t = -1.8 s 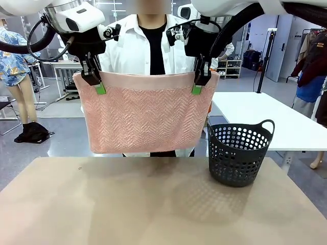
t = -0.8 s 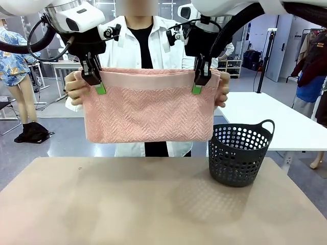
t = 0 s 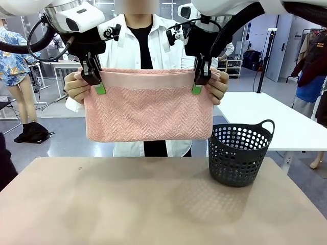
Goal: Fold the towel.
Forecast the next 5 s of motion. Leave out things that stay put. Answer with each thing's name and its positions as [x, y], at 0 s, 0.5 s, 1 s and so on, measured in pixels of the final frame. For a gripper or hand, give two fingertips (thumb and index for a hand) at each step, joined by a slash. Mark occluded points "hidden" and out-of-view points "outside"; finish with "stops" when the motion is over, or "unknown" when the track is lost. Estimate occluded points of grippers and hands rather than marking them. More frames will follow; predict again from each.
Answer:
pink towel: [148, 105] [148, 107] [149, 106] [142, 121] [140, 158] [141, 178] [141, 175] [156, 171] [168, 172] [168, 172] [157, 189]
hand on the left: [82, 70]/[81, 76] [83, 75]/[82, 78] [86, 79]/[83, 83] [86, 102]/[80, 109] [96, 148]/[83, 159] [105, 169]/[90, 176] [109, 164]/[96, 169] [138, 143]/[129, 152] [184, 161]/[181, 174] [161, 153]/[149, 168] [148, 167]/[132, 176]
hand on the right: [212, 70]/[216, 76] [212, 75]/[213, 80] [209, 75]/[211, 80] [194, 98]/[196, 105] [184, 145]/[193, 157] [179, 166]/[191, 175] [178, 165]/[190, 173] [178, 167]/[190, 173] [188, 161]/[191, 167] [181, 159]/[189, 164] [176, 172]/[185, 181]
robot's left gripper: [103, 93]/[103, 92] [100, 96]/[103, 80] [96, 79]/[98, 63] [42, 38]/[43, 28] outside outside stops
robot's right gripper: [195, 92]/[195, 93] [195, 84]/[197, 96] [198, 67]/[199, 81] [253, 33]/[248, 48] [323, 45]/[307, 50] outside/[313, 54] stops

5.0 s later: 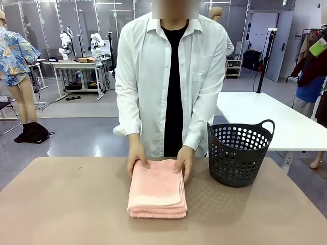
pink towel: [157, 189] [154, 200] stops
black perforated basket: [239, 153] [239, 153] [239, 153] [232, 149] [225, 144] [233, 127] [246, 105] [251, 97] stops
hand on the left: [148, 167]/[132, 176] [143, 181]/[125, 190] [144, 154]/[141, 162] [142, 156]/[137, 162] [140, 157]/[134, 163] [163, 152]/[162, 156] [193, 146]/[196, 146] [206, 141]/[212, 141] [208, 139]/[214, 140] [209, 138]/[214, 139] [206, 140]/[210, 140]
hand on the right: [176, 172]/[185, 181] [175, 181]/[183, 191] [198, 148]/[203, 151] [206, 138]/[206, 138] [213, 128]/[209, 125] [222, 111]/[218, 111] [231, 93]/[229, 97] [235, 87]/[233, 93] outside outside outside
robot's left gripper: outside outside outside outside outside [43, 102]/[33, 106] [73, 147]/[61, 152] [108, 172]/[96, 181] [126, 180]/[114, 190] [132, 187]/[121, 197] [138, 190]/[129, 198]

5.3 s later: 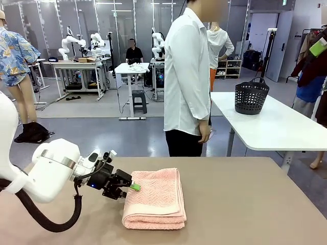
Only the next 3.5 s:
pink towel: [155, 199] [156, 199] [151, 197] [126, 193] [84, 186] [59, 184] [48, 185] [46, 186]
hand on the left: [199, 142]/[204, 142] [187, 144]/[192, 143] [158, 150]/[164, 150] [166, 139]/[172, 139] [173, 132]/[179, 132] [174, 135]/[179, 135] [177, 139]/[182, 139] [178, 141]/[184, 140]
robot's left gripper: [138, 194]/[138, 195] [139, 193]/[137, 195] [137, 192]/[135, 194] [114, 186]/[113, 187] [70, 176]/[69, 177] [40, 174]/[38, 175] [33, 180]/[26, 184] [30, 168]/[21, 174]

